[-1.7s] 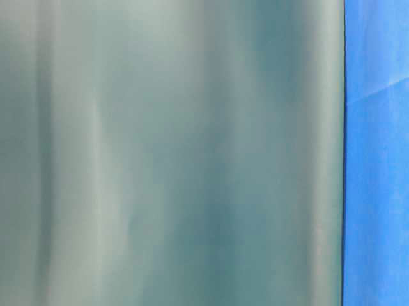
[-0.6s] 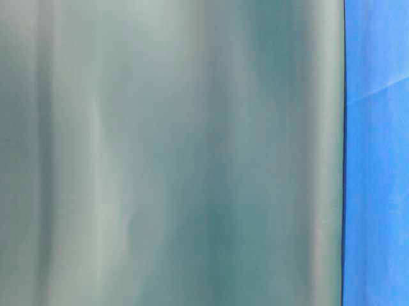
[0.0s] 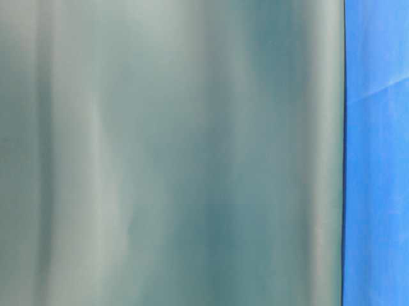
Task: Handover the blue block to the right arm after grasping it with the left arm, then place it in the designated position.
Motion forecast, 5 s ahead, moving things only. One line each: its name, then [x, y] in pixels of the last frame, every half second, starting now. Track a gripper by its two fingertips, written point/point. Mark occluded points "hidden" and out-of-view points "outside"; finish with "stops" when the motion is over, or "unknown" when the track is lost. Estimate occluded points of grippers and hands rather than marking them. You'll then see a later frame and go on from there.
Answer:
left gripper: outside [134, 200]/[152, 189] [142, 199]/[159, 189] [184, 206]/[189, 197] [211, 215]/[210, 204] [216, 219]/[218, 206] [219, 221]/[222, 207] [219, 221]/[222, 207] [262, 221]/[257, 207] [357, 223]/[343, 209] [408, 225]/[408, 211]

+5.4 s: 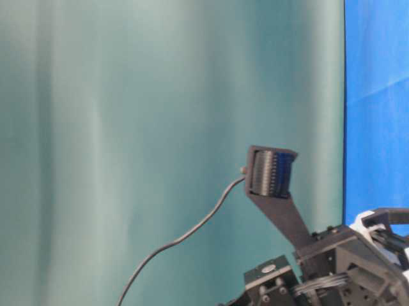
blue block: hidden hidden hidden [346, 214] [232, 220] [178, 231] [172, 233] [164, 225] [153, 215] [130, 205] [71, 199]
left gripper: [408, 239]/[408, 220] [408, 226]/[408, 217] [408, 234]/[408, 223] [385, 227]/[368, 217] [258, 229]/[245, 219] [200, 240]/[189, 229] [194, 242]/[183, 231] [184, 233]/[175, 222] [172, 220]/[165, 212] [147, 207]/[145, 200] [80, 192]/[98, 188]

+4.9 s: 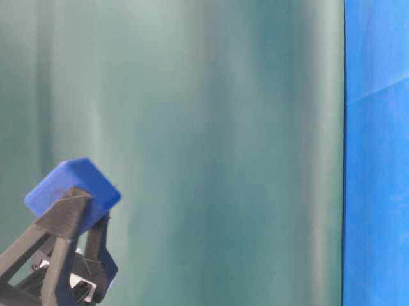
blue block: [72, 198] [69, 203] [82, 205] [84, 205] [85, 204] [84, 205] [84, 205] [84, 205] [84, 205] [84, 205] [84, 209]
left gripper: [81, 191]/[99, 187] [76, 194]/[97, 190] [90, 196]/[111, 191] [92, 196]/[113, 191] [94, 195]/[114, 191] [93, 196]/[114, 191] [93, 196]/[114, 191] [93, 196]/[114, 191] [93, 196]/[114, 191] [93, 196]/[114, 191] [92, 200]/[113, 196]
right gripper: outside outside outside outside outside outside outside outside outside [42, 106]/[123, 87] [42, 169]/[126, 150]

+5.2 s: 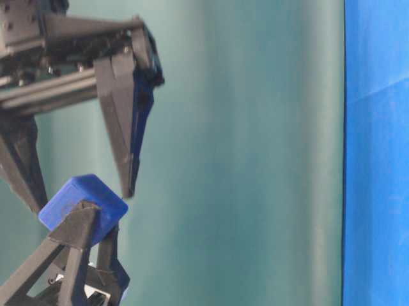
blue block: [83, 212] [81, 213] [80, 213] [81, 213] [72, 213] [55, 131] [45, 90] [48, 87] [63, 81] [85, 77] [91, 76]
left gripper: [91, 204]/[112, 199] [90, 204]/[110, 199] [89, 204]/[110, 200] [91, 204]/[112, 199] [88, 209]/[121, 198] stops
right gripper: [42, 214]/[128, 196] [46, 231]/[125, 215] [49, 241]/[124, 226] [51, 241]/[125, 226] [44, 241]/[118, 227] [33, 161]/[100, 146] [25, 122]/[89, 106] [28, 106]/[75, 100] [50, 87]/[72, 93] [76, 81]/[88, 91] [82, 80]/[96, 91]

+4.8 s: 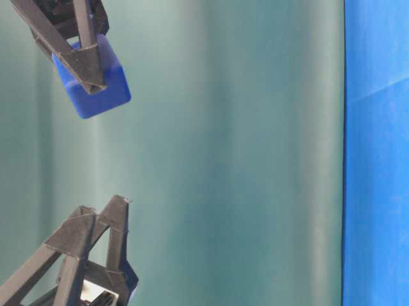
blue block: [91, 76] [91, 76] [91, 76] [94, 75] [115, 66] [157, 46] [172, 51] [249, 84] [330, 124] hidden hidden
right gripper: [82, 80]/[96, 91] [82, 80]/[96, 91] [82, 80]/[96, 91] [84, 79]/[99, 89] [103, 72]/[124, 79] [142, 56]/[171, 59] [156, 61]/[188, 63] [229, 92]/[277, 94] [333, 152]/[378, 159] [398, 201]/[404, 214] [408, 209]/[408, 223]

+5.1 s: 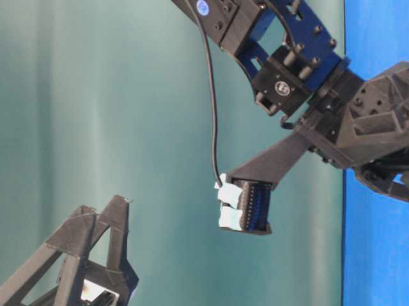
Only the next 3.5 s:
right gripper: [408, 209]/[408, 223] [408, 204]/[408, 226] [337, 166]/[339, 182] [264, 128]/[267, 137] [191, 89]/[196, 92] [170, 74]/[165, 65] [133, 88]/[120, 72] [105, 94]/[84, 74]

